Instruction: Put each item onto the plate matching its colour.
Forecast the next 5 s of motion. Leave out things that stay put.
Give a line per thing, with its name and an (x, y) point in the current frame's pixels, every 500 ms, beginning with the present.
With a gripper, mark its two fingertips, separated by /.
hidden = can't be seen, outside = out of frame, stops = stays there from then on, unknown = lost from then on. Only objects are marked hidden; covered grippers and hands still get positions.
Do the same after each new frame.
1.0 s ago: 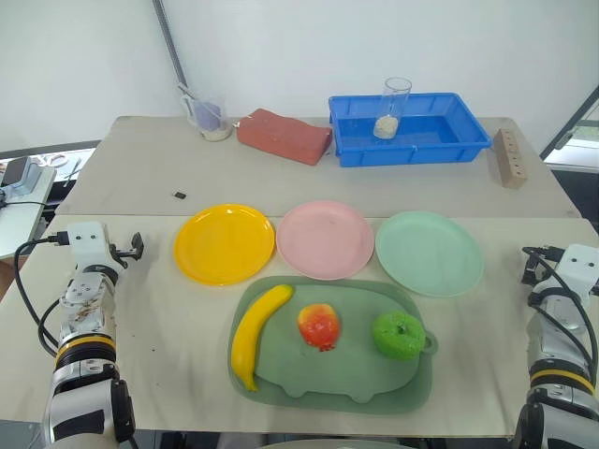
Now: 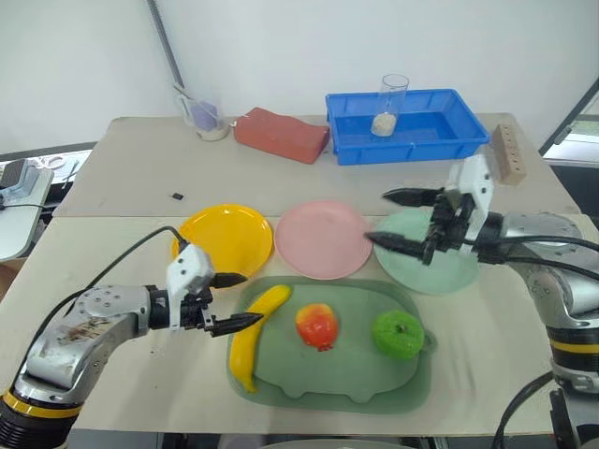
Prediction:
yellow banana: (252, 330) (256, 332) (248, 318) (214, 250) (212, 241) stops
red-yellow pomegranate: (319, 326) (319, 326) (326, 352) (326, 318) (314, 299) (320, 315) (321, 299) (319, 291) (319, 279) (315, 232) (307, 239)
left gripper: (247, 278)/(264, 315) (267, 297)/(279, 327) (261, 293)/(270, 309) (217, 231)/(231, 242) (208, 196)/(232, 223) (308, 267)/(303, 314) (331, 284)/(321, 331) (328, 272)/(318, 316) (324, 261)/(321, 297) (315, 213)/(324, 245) (311, 207)/(316, 247)
right gripper: (381, 195)/(364, 234) (343, 237)/(340, 288) (332, 237)/(328, 290) (319, 221)/(314, 274) (326, 214)/(317, 266) (375, 267)/(371, 316) (370, 271)/(361, 323) (371, 265)/(360, 315) (367, 256)/(356, 305) (373, 237)/(357, 281) (384, 250)/(371, 294)

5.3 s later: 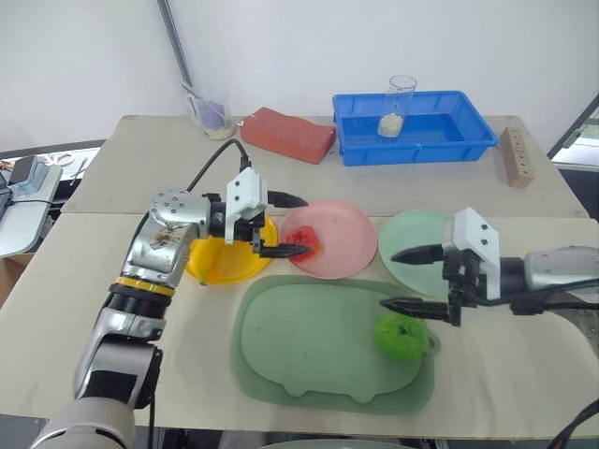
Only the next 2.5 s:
red-yellow pomegranate: (302, 244) (309, 251) (314, 256) stops
green apple: (401, 336) (401, 336) (397, 335) (394, 318) (414, 280) (435, 241)
left gripper: (309, 204)/(311, 249) (312, 261)/(296, 313) (317, 287)/(294, 343) (320, 268)/(304, 324) (317, 234)/(315, 284) (314, 199)/(326, 244)
right gripper: (390, 258)/(379, 302) (400, 294)/(397, 343) (400, 310)/(397, 355) (400, 295)/(393, 332) (428, 257)/(410, 287) (455, 218)/(428, 243)

